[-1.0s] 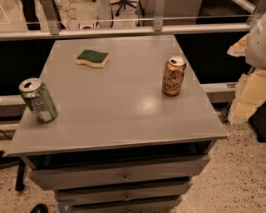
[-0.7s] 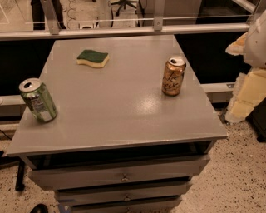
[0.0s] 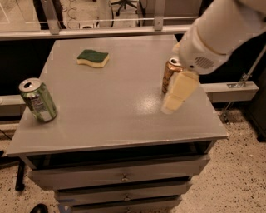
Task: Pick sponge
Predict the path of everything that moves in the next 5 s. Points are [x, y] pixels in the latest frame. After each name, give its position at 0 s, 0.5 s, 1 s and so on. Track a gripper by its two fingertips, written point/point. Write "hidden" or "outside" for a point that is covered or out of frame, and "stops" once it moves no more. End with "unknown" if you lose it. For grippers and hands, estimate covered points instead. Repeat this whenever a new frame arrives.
green and yellow sponge: [93, 59] [93, 59] [93, 59] [93, 59] [93, 59] [93, 59] [93, 59] [93, 59] [93, 59] [92, 53] [91, 47]
robot gripper: [166, 111]/[173, 50] [121, 101]/[136, 44] [107, 97]/[124, 42] [102, 94]/[120, 43] [90, 86]/[109, 43] [83, 79]/[103, 43] [82, 74]/[100, 42] [83, 71]/[100, 43] [85, 72]/[101, 47] [89, 64]/[101, 45] [92, 57]/[101, 44]

